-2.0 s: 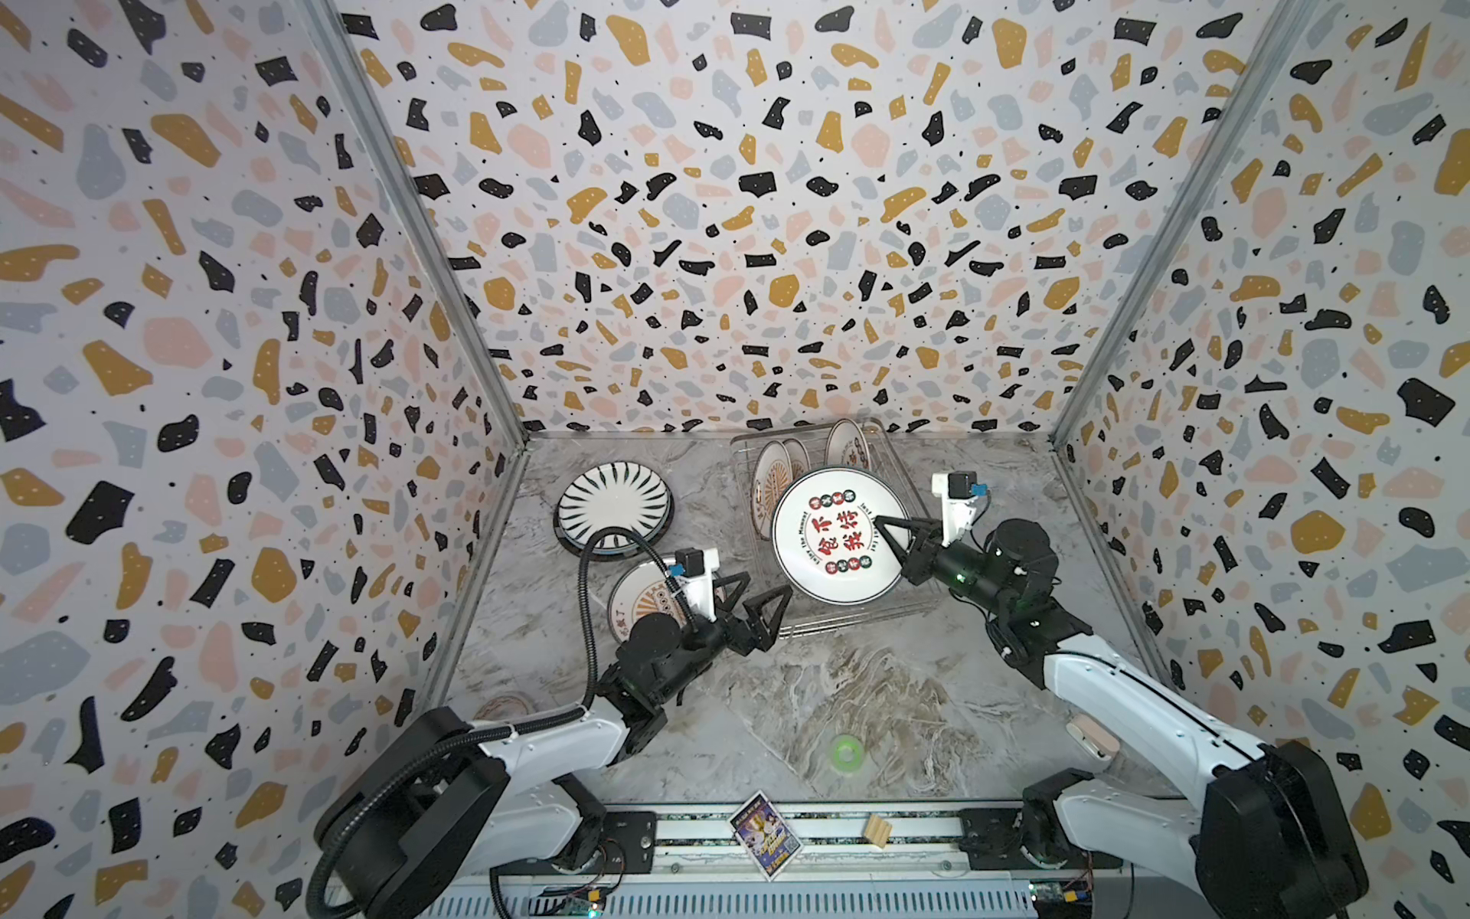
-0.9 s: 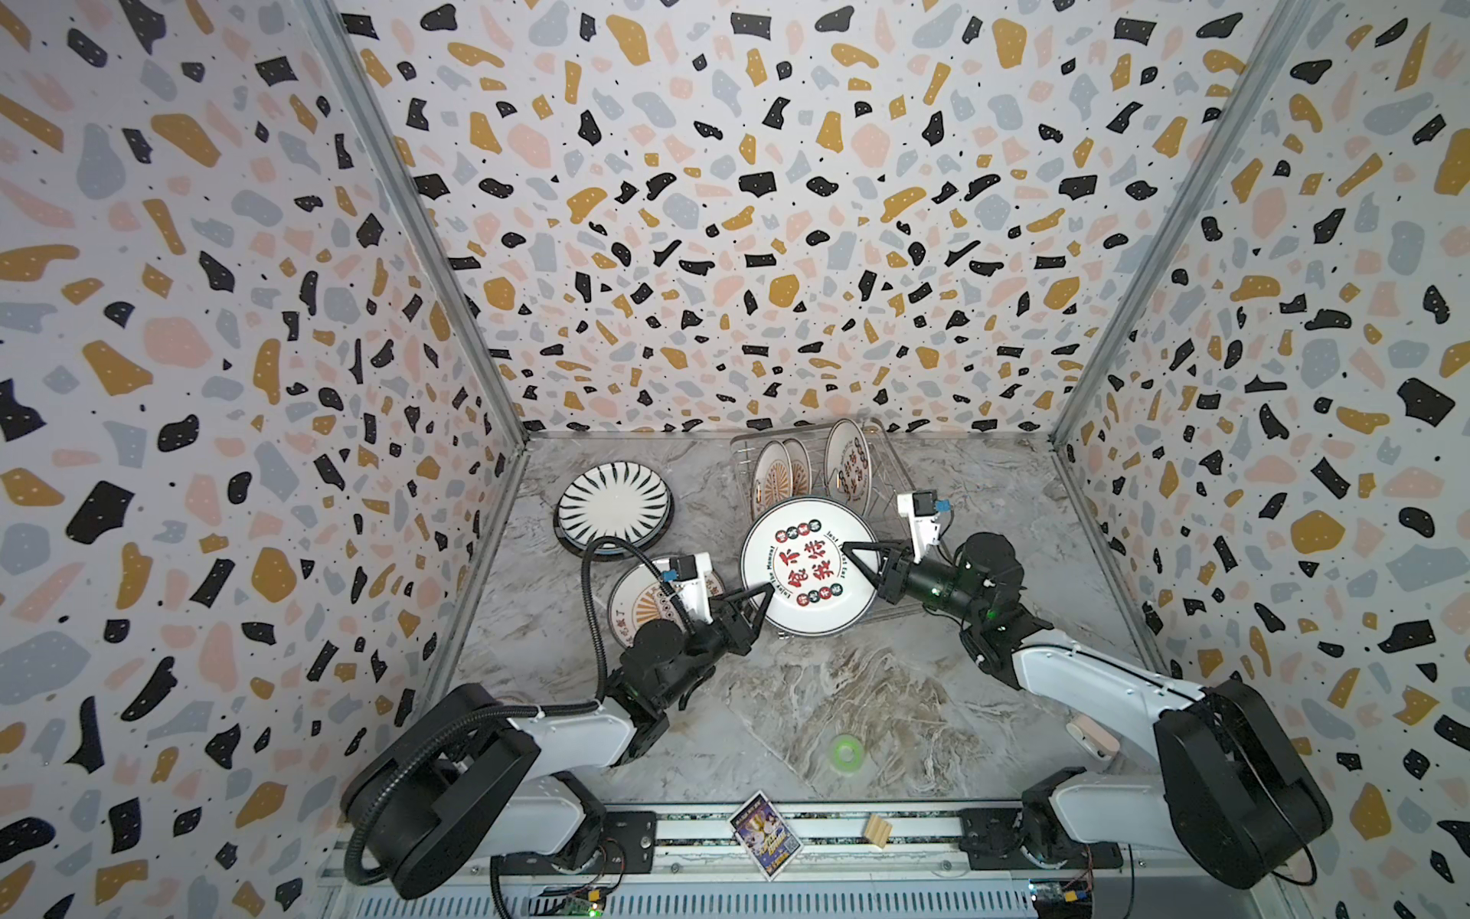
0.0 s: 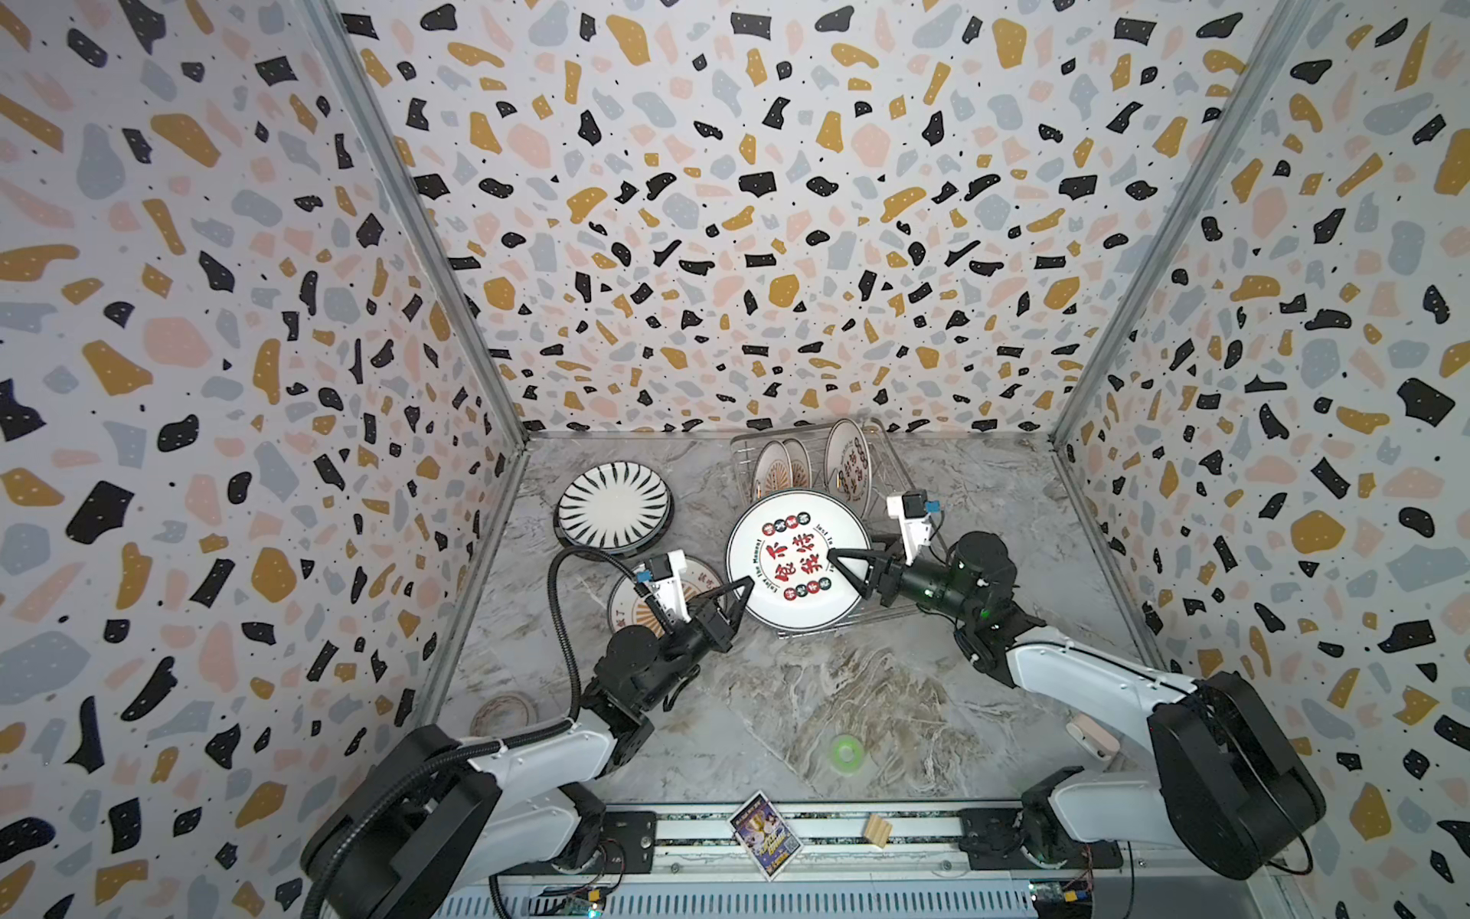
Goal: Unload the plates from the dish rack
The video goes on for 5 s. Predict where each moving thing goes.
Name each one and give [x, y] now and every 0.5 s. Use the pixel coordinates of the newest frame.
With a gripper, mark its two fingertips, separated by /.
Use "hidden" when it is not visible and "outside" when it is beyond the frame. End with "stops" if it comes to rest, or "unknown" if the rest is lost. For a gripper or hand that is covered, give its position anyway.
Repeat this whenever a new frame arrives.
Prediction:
white plate with red characters: [797, 561] [742, 545] [710, 545] [681, 562] [672, 580] [664, 591] [662, 596] stops
robot's left gripper: [749, 580]/[750, 580] [699, 572]/[701, 571] [671, 581]/[673, 579] [653, 605]/[653, 603] [646, 620]/[646, 618] [639, 634]/[640, 632] [637, 641]/[637, 638] [639, 644]/[641, 638] [631, 645]/[636, 624] [622, 645]/[632, 615] [611, 651]/[627, 605]
robot's right gripper: [830, 553]/[845, 541] [826, 553]/[853, 532] [784, 576]/[813, 543] [738, 603]/[769, 563] [721, 609]/[753, 567] [716, 609]/[751, 568] stops

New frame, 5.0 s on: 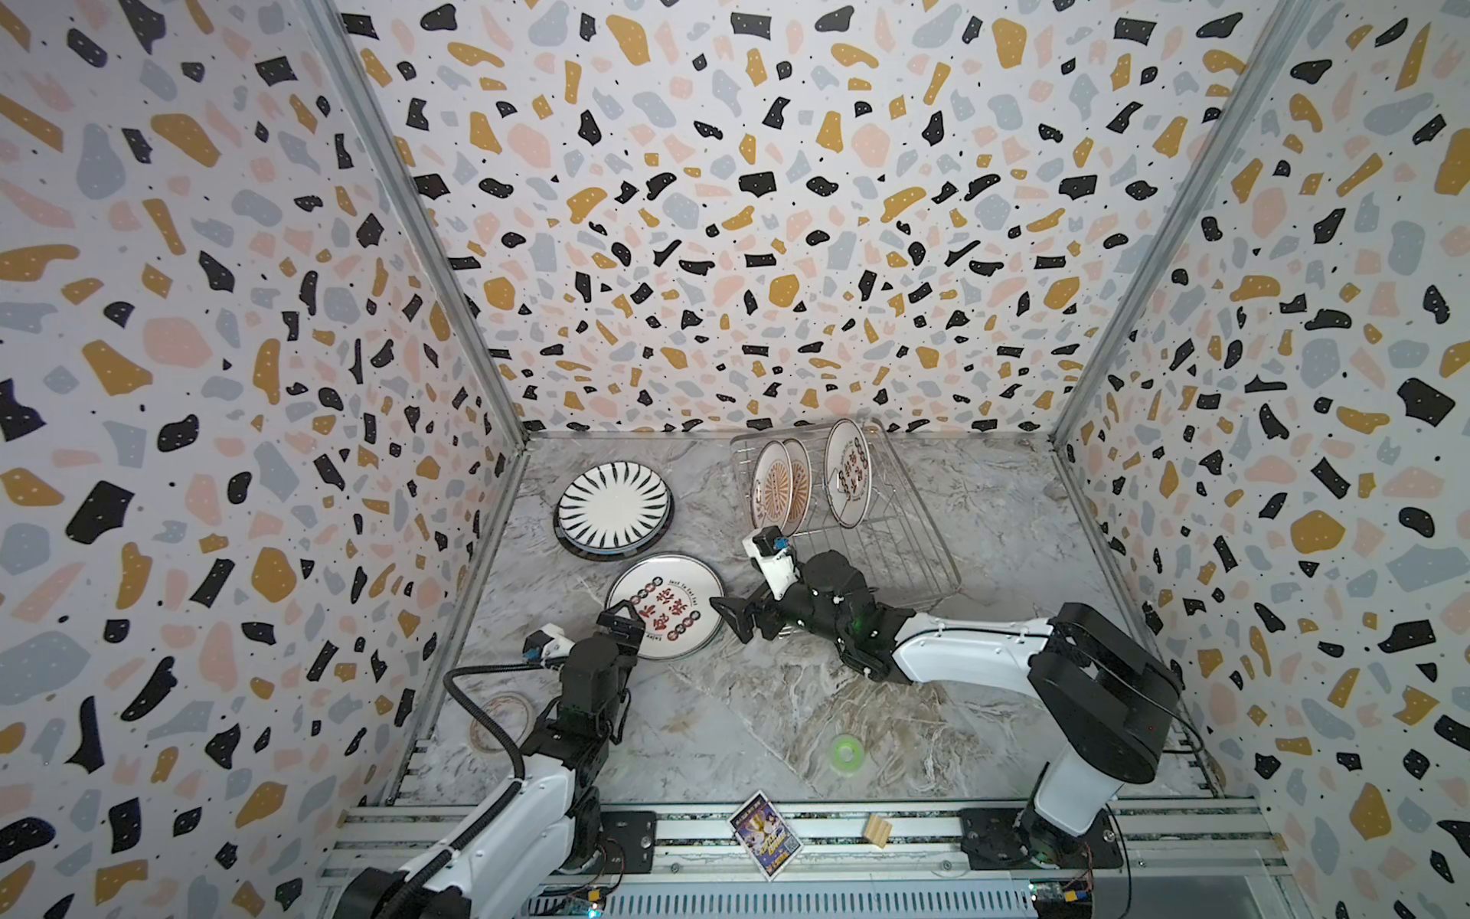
robot's left gripper: [611, 651]/[627, 605] [611, 620]/[637, 584] [685, 582]/[720, 582] [728, 578]/[766, 585] [748, 584]/[789, 591] [747, 582]/[790, 587] [732, 574]/[776, 576] stops
robot's right gripper: [711, 602]/[750, 564] [735, 596]/[776, 556] [797, 534]/[849, 511] [838, 475]/[892, 464] [848, 442]/[875, 439] [855, 448]/[870, 446] [860, 448]/[866, 447] [855, 450]/[859, 449] [865, 438]/[870, 437] [874, 445]/[879, 444] [893, 460]/[899, 459]

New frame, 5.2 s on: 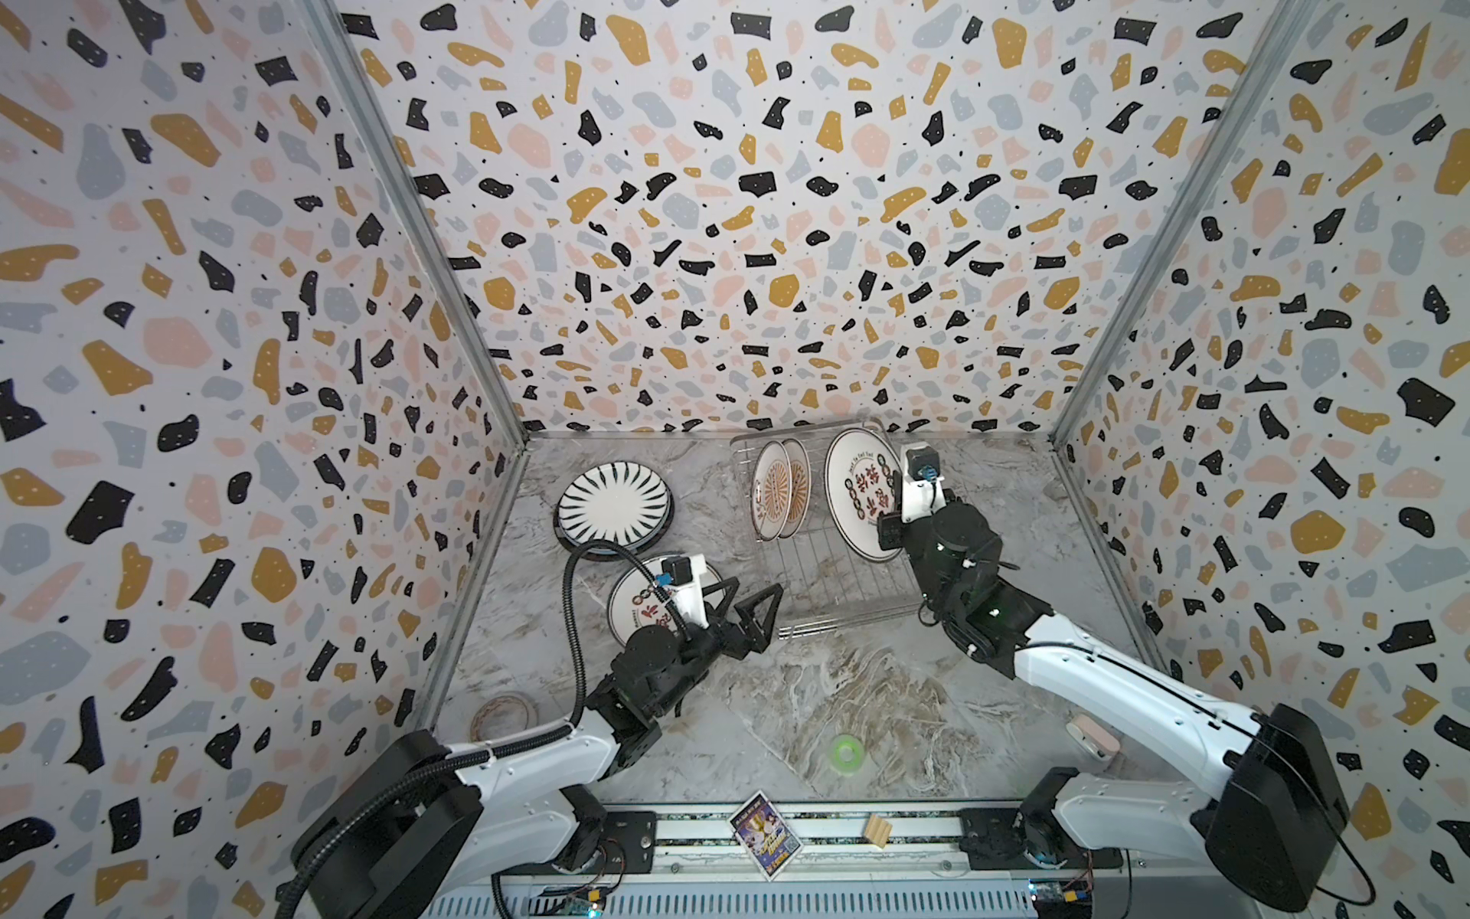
white plate with red characters: [866, 492] [844, 534] [817, 565] [803, 584] [801, 584] [792, 582] [769, 575] [722, 567] [675, 560] [661, 565] [661, 593]
robot's left gripper: [740, 581]/[781, 590] [740, 586]/[780, 598] [742, 593]/[765, 602] [746, 595]/[757, 600] [755, 601]/[757, 602] [744, 598]/[746, 598] [729, 596]/[731, 597] [678, 584]/[680, 583] [641, 592]/[642, 590] [639, 604]/[640, 602] [640, 633]/[641, 630]
robot's right gripper: [896, 473]/[902, 472] [878, 510]/[882, 508] [853, 530]/[855, 527] [835, 544]/[837, 541] [831, 545]/[833, 542] [826, 551]/[840, 531] [828, 569]/[860, 542] [808, 582]/[848, 552] [756, 594]/[793, 555] [714, 612]/[749, 566] [706, 625]/[738, 578]

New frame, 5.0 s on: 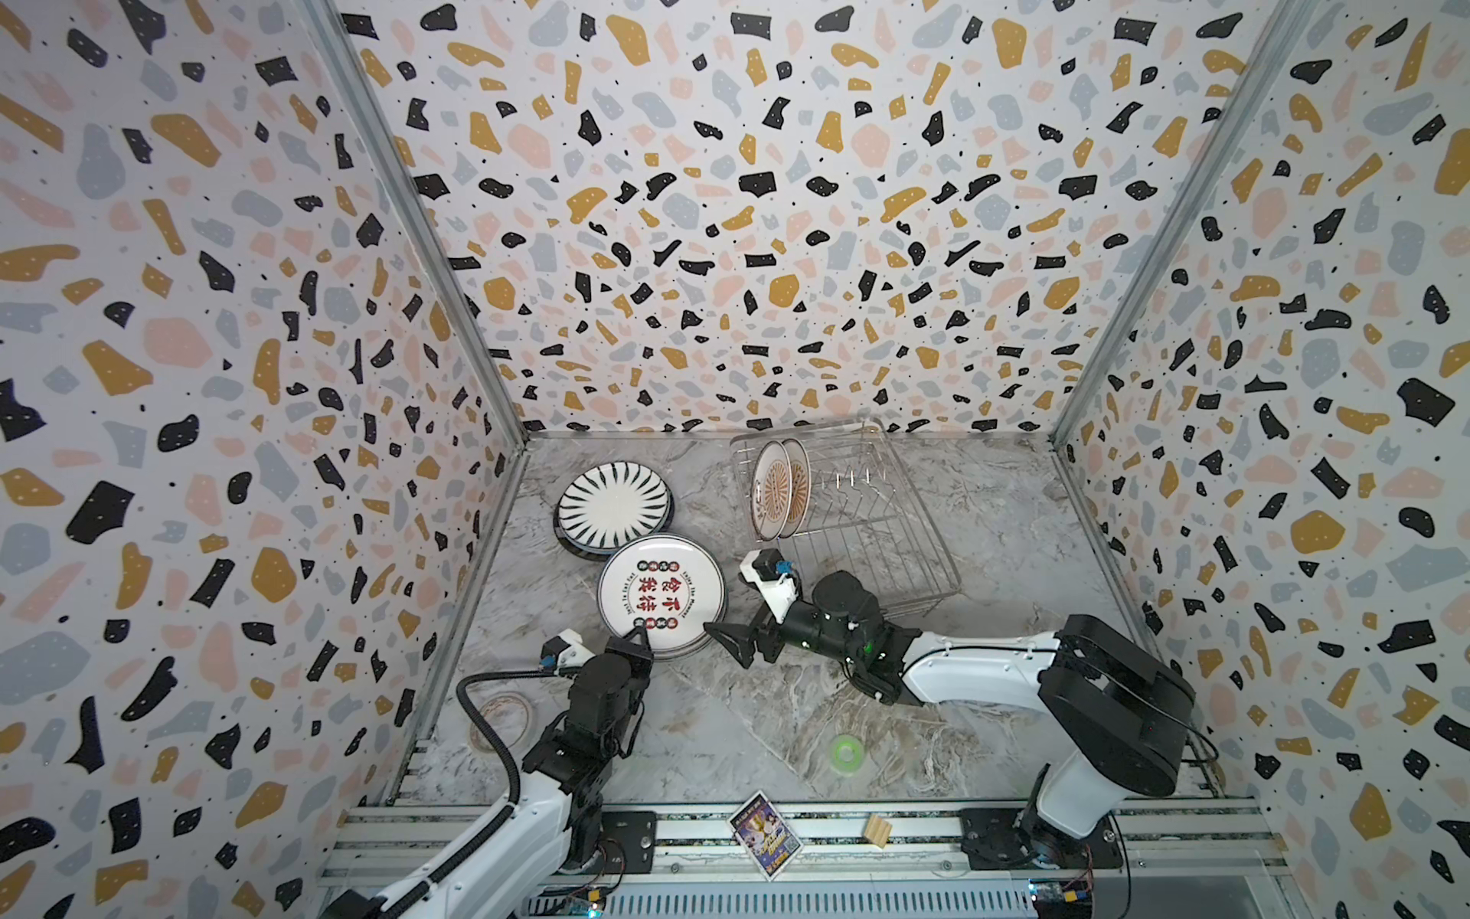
robot's left gripper: [640, 633]/[641, 630] [636, 641]/[636, 639] [632, 642]/[632, 638] [631, 643]/[633, 635] [632, 643]/[636, 625] [635, 644]/[642, 623] [642, 645]/[651, 617] [634, 647]/[651, 602] [625, 646]/[659, 605] [613, 643]/[638, 618] [602, 627]/[645, 589]

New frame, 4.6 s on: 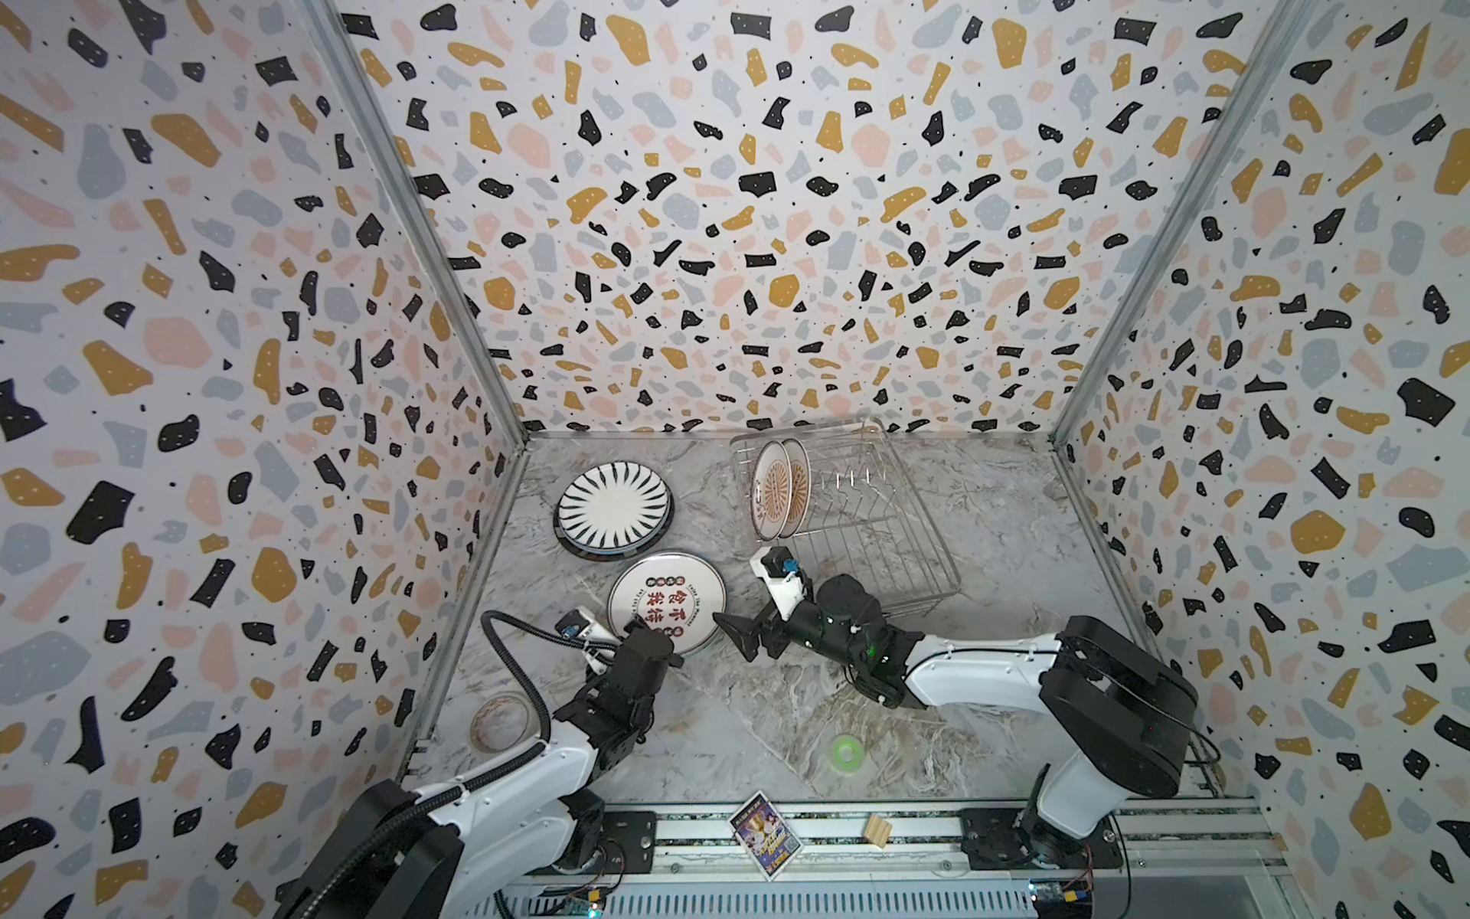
robot's left gripper: [612, 642]/[637, 618] [613, 612]/[658, 580] [683, 561]/[728, 555] [694, 557]/[738, 553] [700, 561]/[743, 558] [700, 561]/[743, 558] [697, 558]/[741, 554] [691, 557]/[734, 552] stops
robot's right gripper: [716, 614]/[755, 572] [728, 593]/[769, 552] [787, 483]/[837, 467] [773, 464]/[802, 456] [769, 466]/[789, 461] [771, 473]/[789, 468] [774, 474]/[786, 472] [772, 471]/[779, 469] [767, 465]/[771, 464] [777, 452]/[781, 451] [802, 467]/[807, 466]

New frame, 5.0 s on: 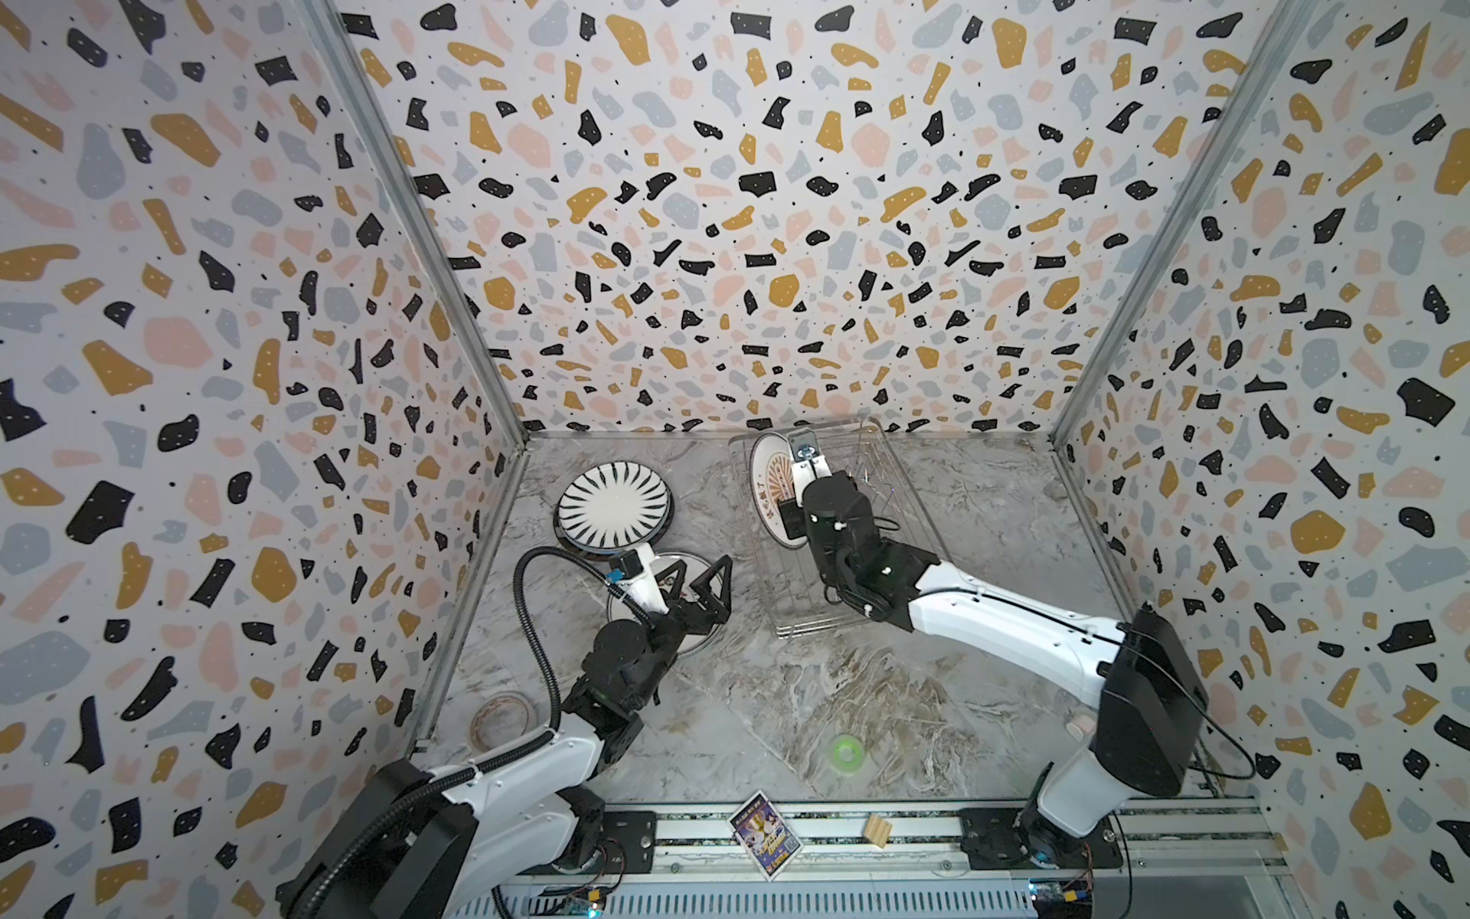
white plate with orange sunburst: [779, 489] [785, 550] [776, 592] [771, 597] [771, 602] [770, 604] [746, 587] [712, 577] [680, 579] [665, 591] [666, 600]
robot's left gripper: [685, 563]/[729, 560] [698, 584]/[737, 589] [725, 600]/[737, 604] [724, 608]/[726, 609] [726, 614]/[728, 615] [725, 613]/[726, 614] [710, 606]/[712, 607] [669, 592]/[670, 591] [644, 606]/[645, 603] [634, 622]/[635, 619] [636, 635]/[637, 633]
robot's right gripper: [802, 467]/[807, 466] [821, 519]/[824, 518] [808, 564]/[811, 561] [802, 561]/[804, 558] [796, 576]/[815, 556] [809, 581]/[840, 555] [820, 581]/[858, 555] [795, 594]/[831, 560] [746, 601]/[780, 559] [707, 613]/[738, 566] [699, 617]/[731, 571]

